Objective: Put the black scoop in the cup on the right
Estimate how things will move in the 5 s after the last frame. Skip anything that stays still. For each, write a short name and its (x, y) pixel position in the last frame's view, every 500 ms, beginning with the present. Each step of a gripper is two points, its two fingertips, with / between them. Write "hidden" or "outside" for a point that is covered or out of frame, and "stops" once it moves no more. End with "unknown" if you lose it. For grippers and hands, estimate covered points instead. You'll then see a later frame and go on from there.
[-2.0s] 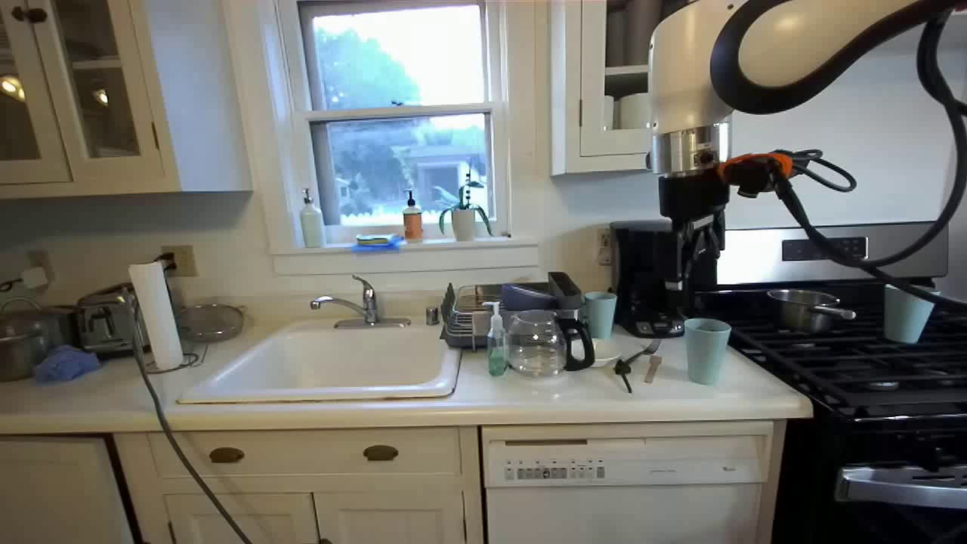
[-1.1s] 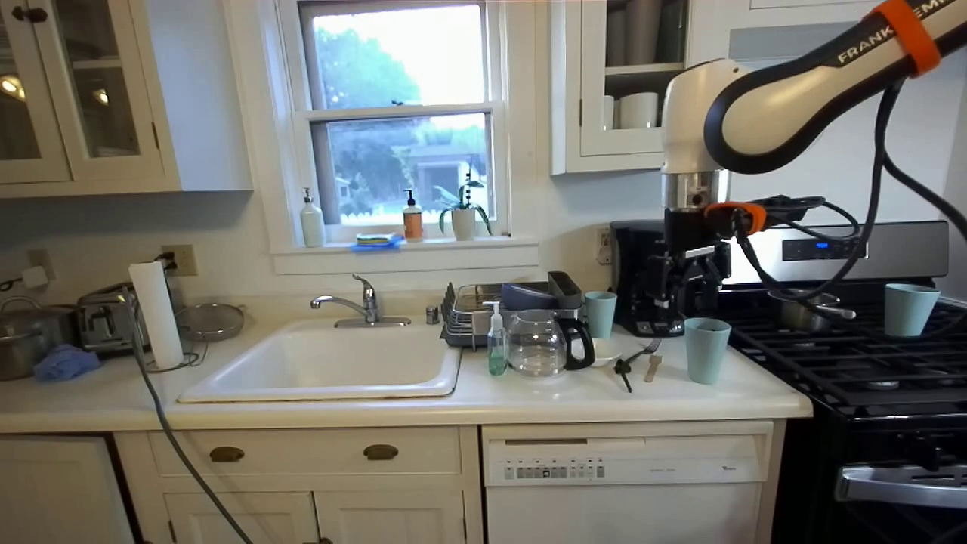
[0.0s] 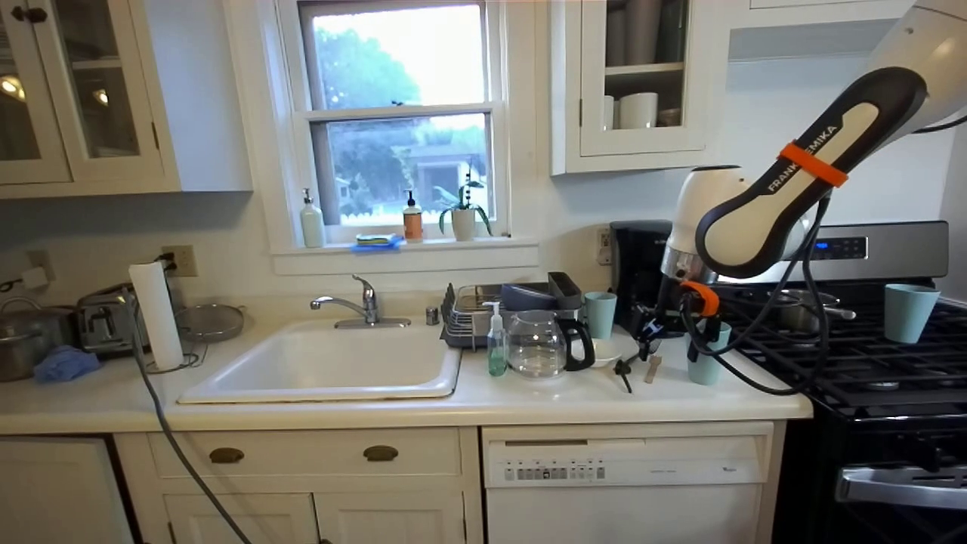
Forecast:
black scoop: (624, 373) (624, 373) (624, 373) (624, 373) (624, 373) (623, 373) (623, 372) (622, 350) (621, 324) (612, 313) (613, 314)
gripper: (688, 359)/(643, 358) (687, 362)/(643, 360) (669, 374)/(626, 371) (648, 380)/(608, 377) (634, 382)/(612, 380) (625, 382)/(616, 381) (621, 379)/(619, 379) (631, 365)/(629, 365) (641, 344)/(639, 345) stops

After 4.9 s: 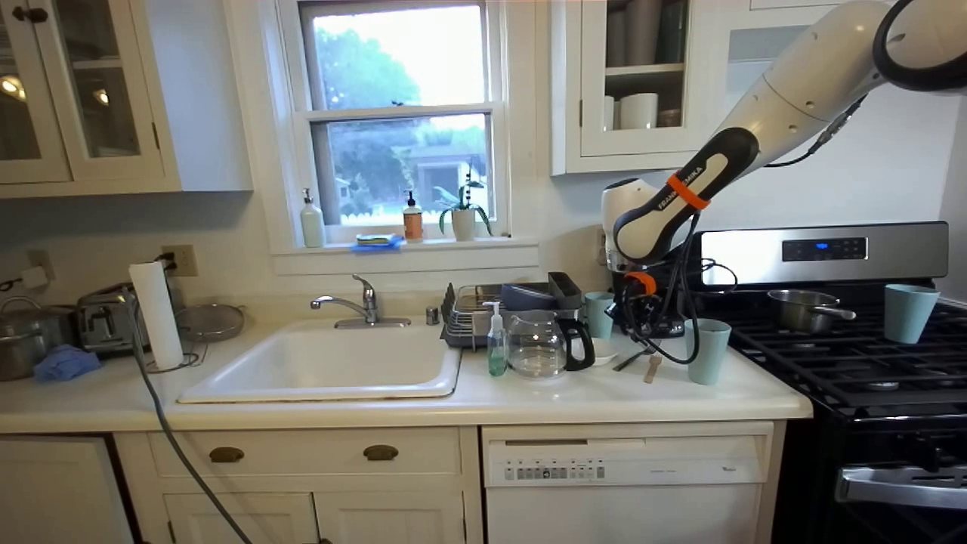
black scoop: (613, 313) (609, 318) (603, 325) (600, 329) (598, 335) (596, 340) (599, 345) stops
gripper: (637, 338)/(636, 339) (632, 343)/(630, 344) (624, 346)/(622, 347) (622, 350)/(621, 351) (622, 355)/(621, 356) (613, 358)/(612, 358) stops

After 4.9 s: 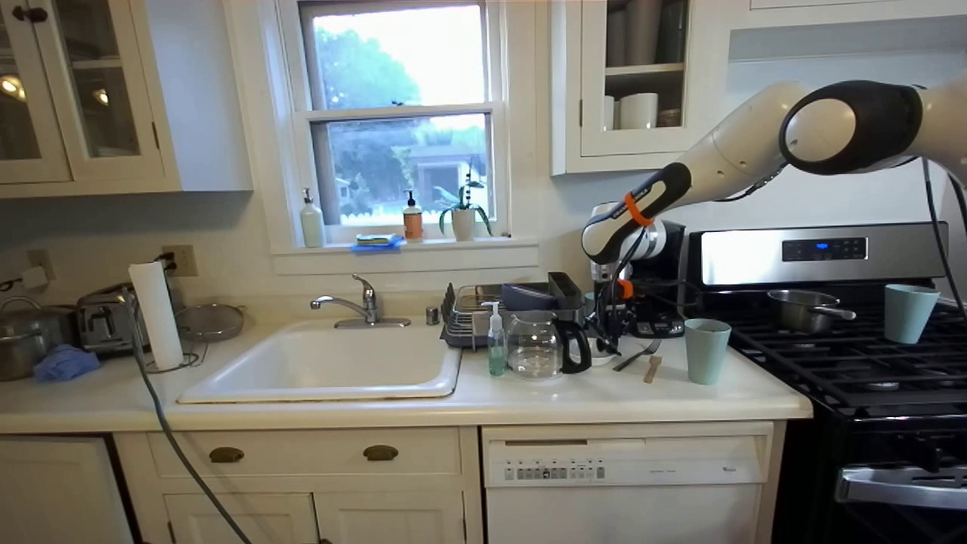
black scoop: (601, 348) (599, 348) (597, 348) (595, 349) (594, 344) (593, 339) (591, 334) (590, 326) (588, 313) (586, 283) (615, 255)
gripper: (613, 352)/(612, 352) (614, 354)/(613, 355) (608, 355)/(607, 356) (600, 356)/(598, 356) (594, 349)/(593, 349) (594, 346)/(592, 345) (595, 340)/(594, 340) (596, 331)/(594, 330) (597, 315)/(596, 314) (594, 288)/(593, 287) (612, 256)/(612, 255)

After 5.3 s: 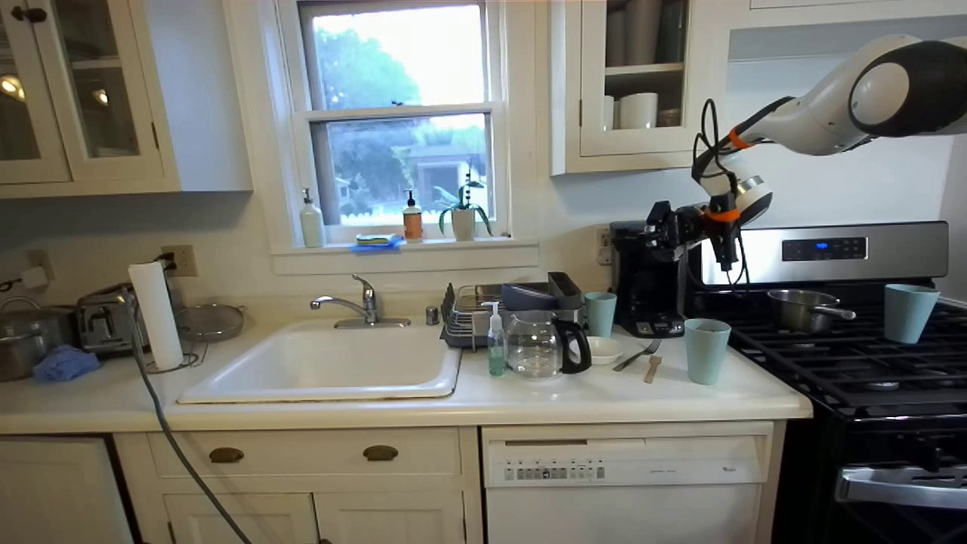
black scoop: (636, 237) (686, 233) (710, 248) (712, 264) (707, 273) (707, 285) (705, 302) (705, 316) (706, 325) stops
gripper: (643, 243)/(643, 241) (686, 237)/(686, 235) (708, 252)/(708, 250) (712, 276)/(711, 274) (713, 278)/(712, 276) (715, 290)/(715, 288) (717, 304)/(716, 303) (718, 317)/(717, 315) (720, 327)/(719, 325) (716, 333)/(715, 331) (711, 331)/(709, 330)

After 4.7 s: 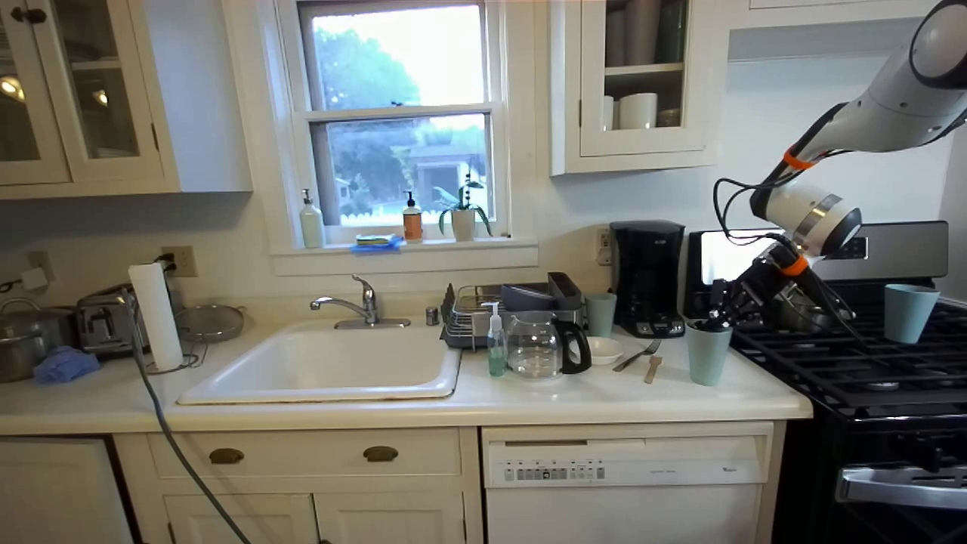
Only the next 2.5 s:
gripper: (711, 332)/(709, 331) (714, 330)/(712, 329) (727, 334)/(710, 323) (728, 323)/(695, 302) (726, 306)/(692, 288) (720, 278)/(683, 270)

